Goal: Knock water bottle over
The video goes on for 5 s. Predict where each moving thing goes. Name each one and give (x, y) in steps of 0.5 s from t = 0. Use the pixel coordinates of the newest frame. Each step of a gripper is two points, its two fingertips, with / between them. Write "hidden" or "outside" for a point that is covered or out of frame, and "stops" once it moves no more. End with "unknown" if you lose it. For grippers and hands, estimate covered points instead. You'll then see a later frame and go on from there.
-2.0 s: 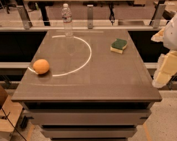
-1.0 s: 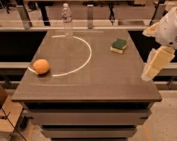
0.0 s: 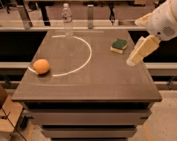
robot gripper with yellow fingers: (129, 63)/(136, 23) (113, 51)/(123, 15) (105, 45)/(115, 13) (98, 42)/(110, 13) (90, 40)/(106, 14) (82, 38)/(100, 16) (74, 35)/(92, 17) (73, 35)/(93, 18) (69, 35)/(89, 18) (65, 32)/(86, 16) (62, 29)/(83, 14)

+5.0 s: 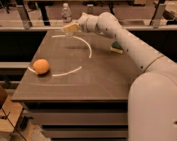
clear plastic water bottle: (67, 21) (67, 21) (67, 21) (67, 21) (67, 21) (68, 21) (72, 19) (76, 18) (79, 20) (81, 28) (82, 34)
robot gripper with yellow fingers: (62, 29)/(83, 14) (59, 27)/(80, 13) (56, 26)/(78, 13) (56, 25)/(77, 13) (57, 23)/(74, 13) (61, 21)/(71, 15) (67, 19)/(73, 14) (70, 20)/(76, 13) (73, 23)/(78, 15) (76, 32)/(80, 24) (78, 39)/(81, 30)

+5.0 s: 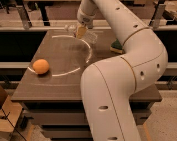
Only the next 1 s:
clear plastic water bottle: (82, 34) (82, 38) (82, 43)
robot gripper with yellow fingers: (78, 39)/(81, 30) (79, 44)/(82, 34) (80, 49)/(82, 39)

